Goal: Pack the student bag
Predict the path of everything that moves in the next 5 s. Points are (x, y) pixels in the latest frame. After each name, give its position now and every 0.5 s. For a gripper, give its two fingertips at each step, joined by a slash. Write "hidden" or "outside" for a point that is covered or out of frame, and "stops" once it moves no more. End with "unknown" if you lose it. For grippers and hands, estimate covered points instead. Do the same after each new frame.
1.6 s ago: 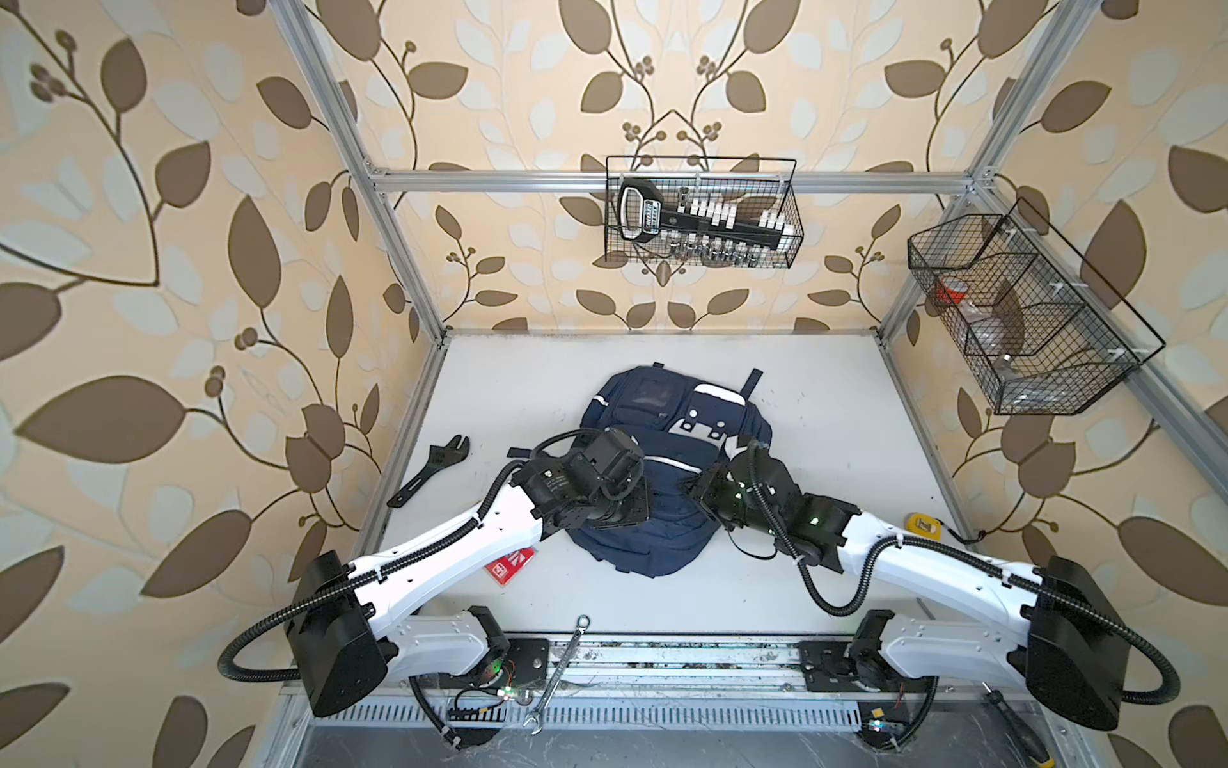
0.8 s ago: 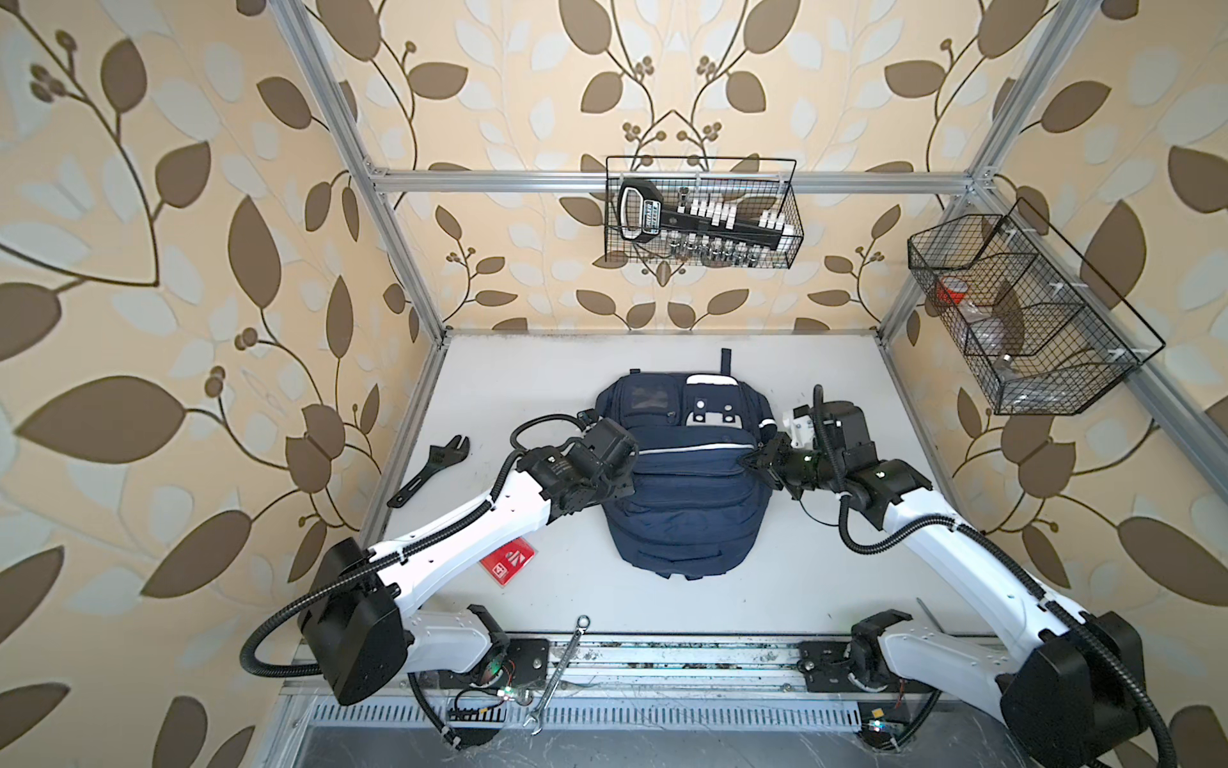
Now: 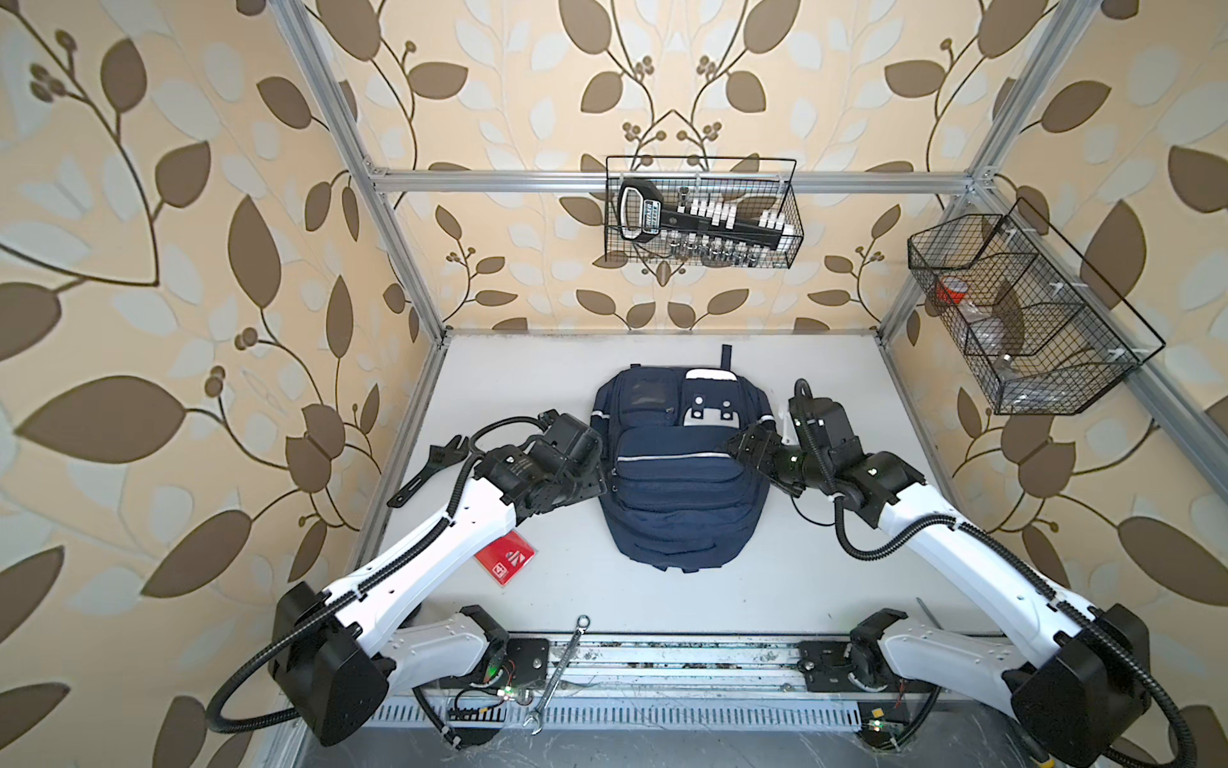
clear plastic stationery case: hidden hidden (524, 499) (524, 499) (524, 498) (524, 493) (540, 480) (609, 444) (622, 450) (638, 433) (662, 401)
robot's left gripper: (564, 489)/(599, 477) (506, 492)/(553, 472) (473, 548)/(510, 511) (491, 506)/(519, 476) (501, 509)/(526, 479) (509, 511)/(527, 490) (519, 478)/(533, 465) (602, 433)/(618, 423) (617, 442)/(633, 433) (612, 439)/(639, 426) (629, 425)/(645, 402)
robot's right gripper: (725, 446)/(760, 468) (672, 489)/(717, 491) (633, 538)/(674, 518) (635, 550)/(676, 527) (652, 532)/(699, 522) (649, 521)/(694, 513) (649, 492)/(688, 485) (610, 486)/(639, 476) (623, 470)/(639, 467) (630, 461)/(636, 460) (685, 424)/(689, 426)

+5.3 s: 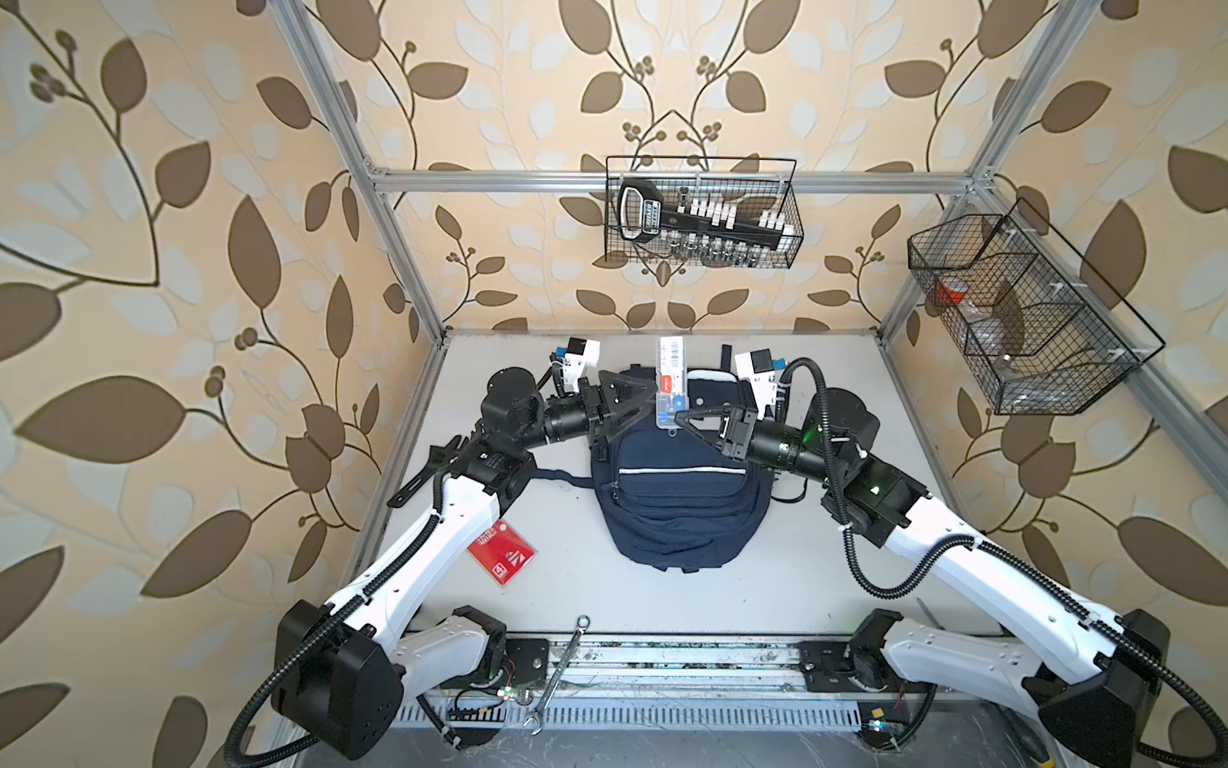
clear plastic stationery case: (672, 382) (670, 382) (672, 396) (674, 438) (674, 458) (677, 456) (685, 449) (764, 436) (764, 467) stops
robot's left gripper: (651, 406)/(656, 387) (674, 408)/(675, 400) (676, 418)/(678, 415) (670, 474)/(671, 473) (674, 484)/(676, 483) (676, 485)/(677, 484) (672, 473)/(686, 473) (644, 487)/(674, 510) (645, 471)/(671, 501) (656, 478)/(662, 485) (665, 446)/(666, 447)
robot's right gripper: (677, 417)/(679, 418) (675, 417)/(676, 419) (696, 404)/(701, 411) (730, 404)/(729, 410) (701, 427)/(700, 428) (698, 427)/(696, 428) (697, 425)/(696, 426) (791, 417)/(795, 421) (789, 447)/(793, 451) stops

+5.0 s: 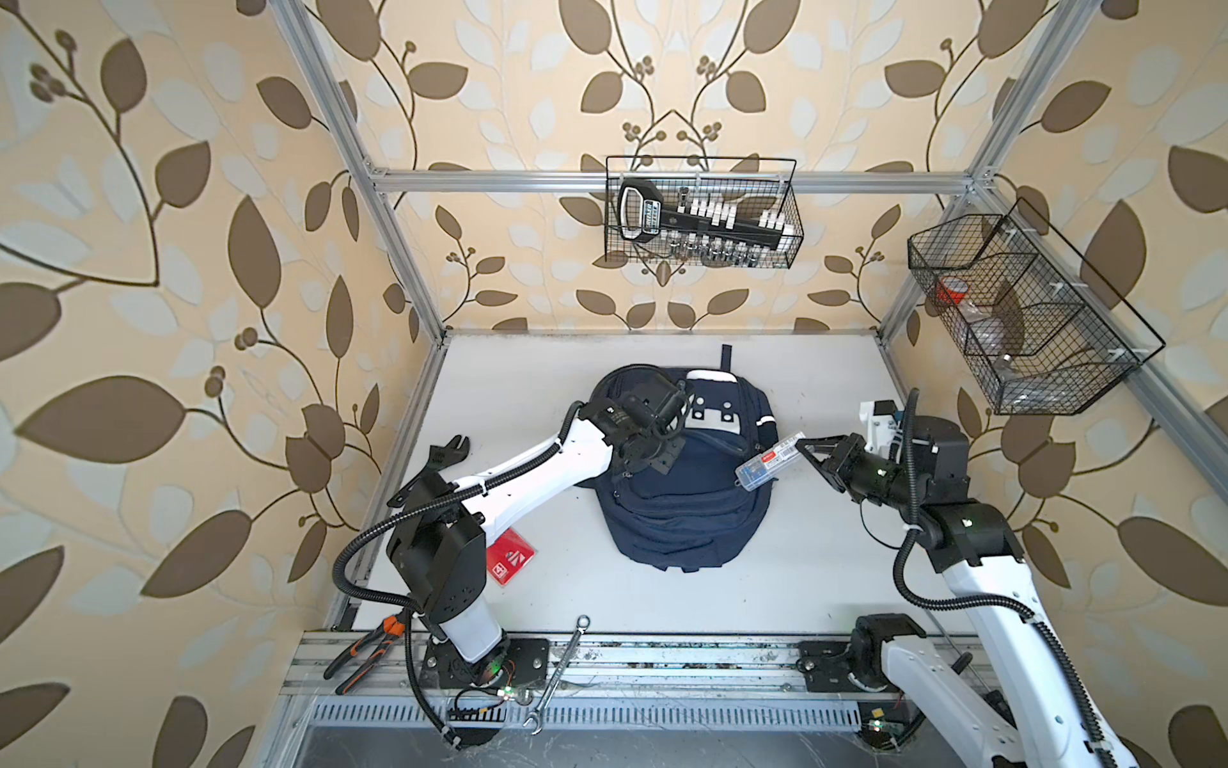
clear plastic stationery case: (769, 463) (731, 490) (716, 461) (697, 445) (677, 444) hidden hidden hidden hidden hidden hidden
flat red packet: (493, 545) (493, 545) (493, 545) (493, 545) (493, 545) (493, 545) (493, 545) (493, 544) (493, 541) (510, 523) (585, 459)
robot's left gripper: (665, 446)/(666, 447) (671, 417)/(672, 417) (679, 422)/(680, 422) (681, 426)/(682, 425) (661, 432)/(675, 429) (489, 514)/(530, 476) (469, 552)/(501, 511) (480, 516)/(490, 503) (483, 503)/(489, 496) (491, 496)/(491, 496) (578, 423)/(579, 423)
robot's right gripper: (799, 445)/(802, 449) (758, 471)/(761, 475) (743, 448)/(746, 453) (702, 423)/(713, 441) (724, 428)/(744, 444) (681, 485)/(708, 484) (680, 493)/(706, 490) (679, 493)/(703, 491) (680, 493)/(702, 491) (679, 493)/(702, 491) (631, 454)/(659, 449)

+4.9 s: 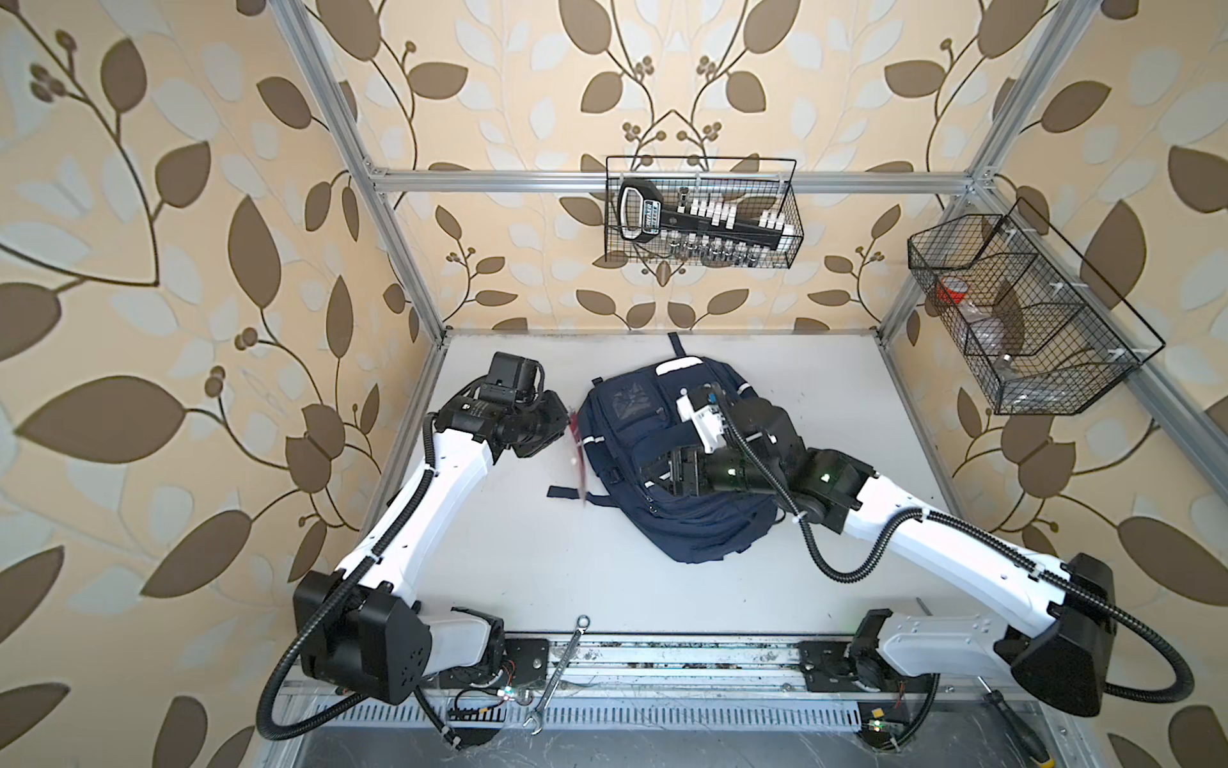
flat red packet: (578, 455) (610, 468) (618, 456) (643, 441) (706, 407) (728, 393) (711, 399) (709, 423) (713, 442) (746, 428) (811, 455)
robot's left gripper: (562, 426)/(562, 426) (611, 421)/(611, 420) (619, 413)/(619, 412) (617, 412)/(632, 399) (628, 422)/(644, 393) (670, 429)/(677, 406) (692, 417)/(693, 410) (696, 436)/(696, 435) (696, 454)/(696, 454) (648, 434)/(676, 435) (671, 475)/(711, 498)
robot's right gripper: (642, 471)/(669, 466) (613, 447)/(647, 439) (610, 441)/(635, 436) (623, 439)/(625, 438) (748, 392)/(749, 393) (751, 373)/(751, 374) (719, 389)/(719, 389) (748, 377)/(749, 388) (749, 421)/(749, 421) (772, 405)/(773, 406) (852, 443)/(852, 444)

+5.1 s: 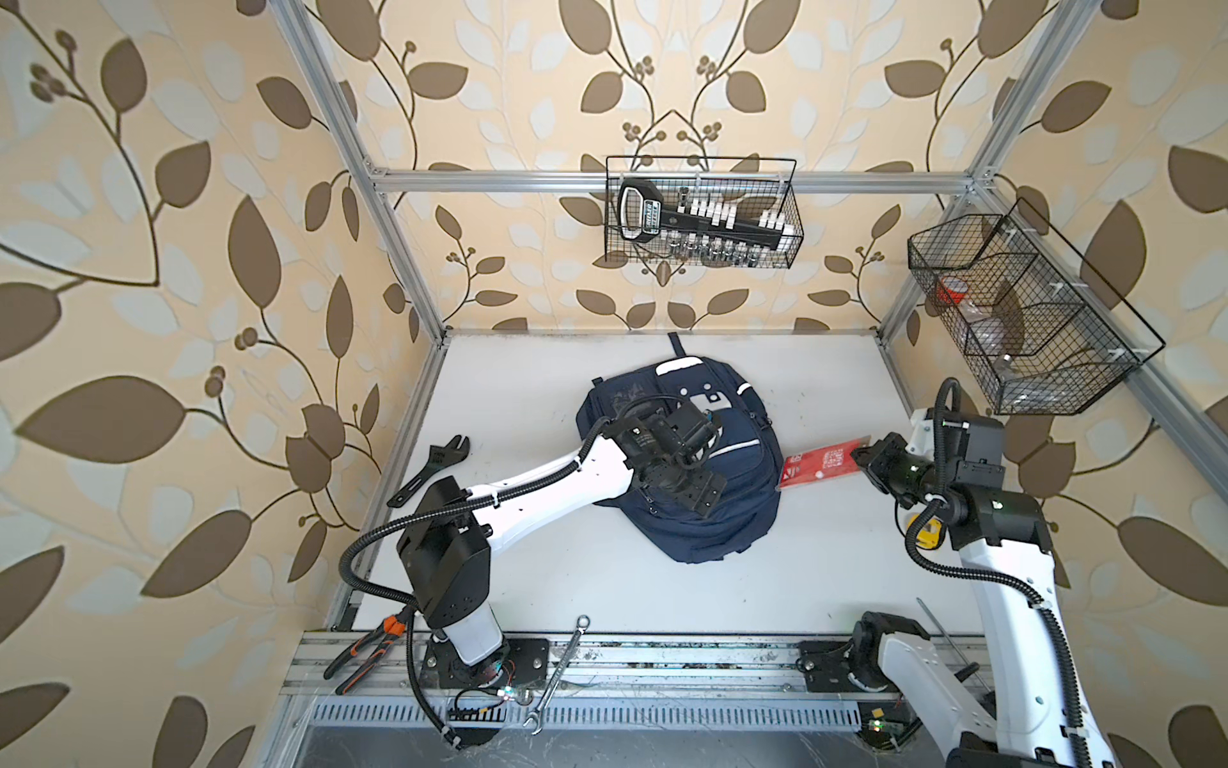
flat red packet: (825, 463) (814, 468) (785, 477) (731, 467) (707, 462) (687, 459) (683, 459) (687, 455) (675, 445) (675, 455) hidden
robot's left gripper: (676, 476)/(717, 501) (680, 476)/(707, 496) (692, 464)/(693, 465) (685, 440)/(687, 440) (691, 443)/(693, 444) (682, 442)/(684, 442) (677, 438)/(679, 438) (675, 437)/(676, 437) (673, 440)/(674, 440) (650, 438)/(679, 433) (597, 486)/(621, 468)
robot's right gripper: (853, 453)/(854, 454) (844, 457)/(845, 458) (819, 467)/(819, 468) (764, 458)/(765, 458) (734, 449)/(735, 450) (705, 441)/(706, 442) (690, 438)/(700, 448) (709, 449)/(710, 449) (692, 440)/(698, 446) (721, 455)/(742, 471) (694, 511)/(720, 516)

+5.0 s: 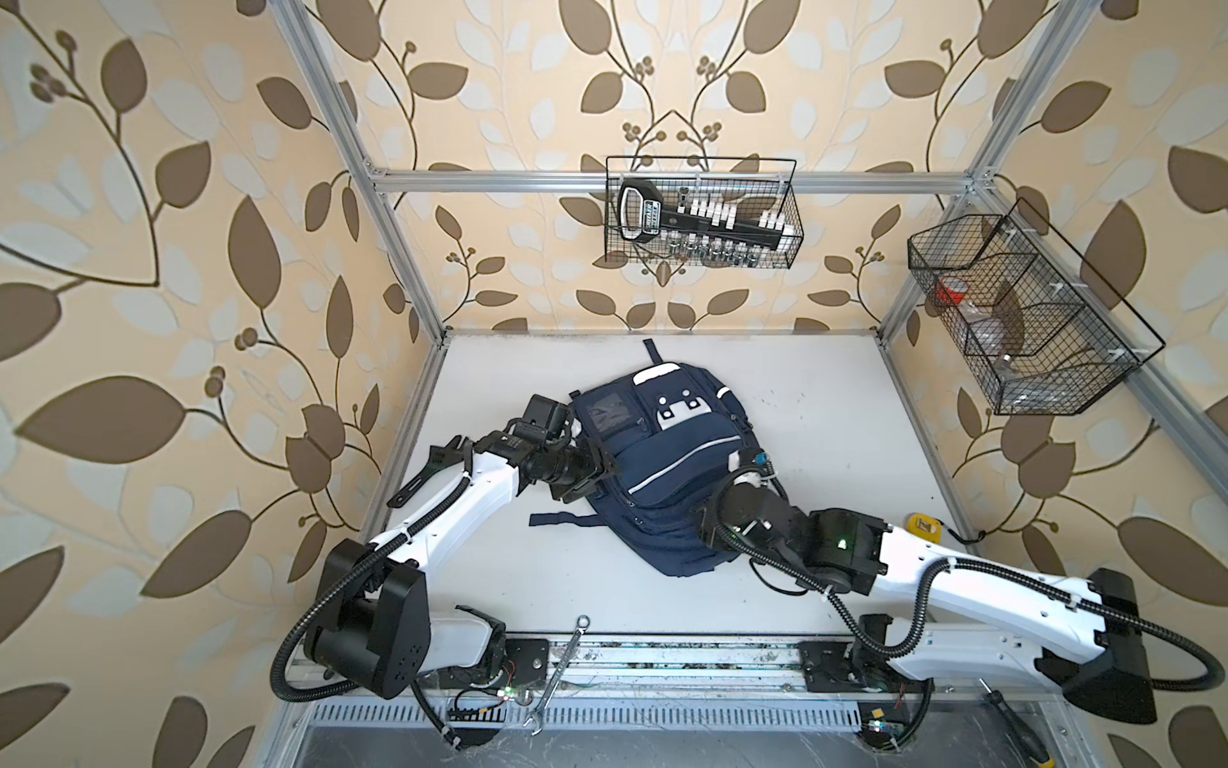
navy blue backpack: (670, 467) (670, 467) (674, 465) (686, 461) stops
robot's left gripper: (597, 486)/(621, 468) (622, 484)/(635, 471) (630, 487)/(636, 482) (654, 460)/(655, 459) stops
robot's right gripper: (694, 511)/(720, 516) (658, 527)/(682, 528) (662, 521)/(686, 526) (661, 507)/(701, 518) (660, 480)/(698, 496) (664, 482)/(696, 496) (687, 501)/(715, 512) (661, 488)/(700, 501) (660, 475)/(699, 492) (665, 484)/(694, 498) (681, 505)/(712, 516)

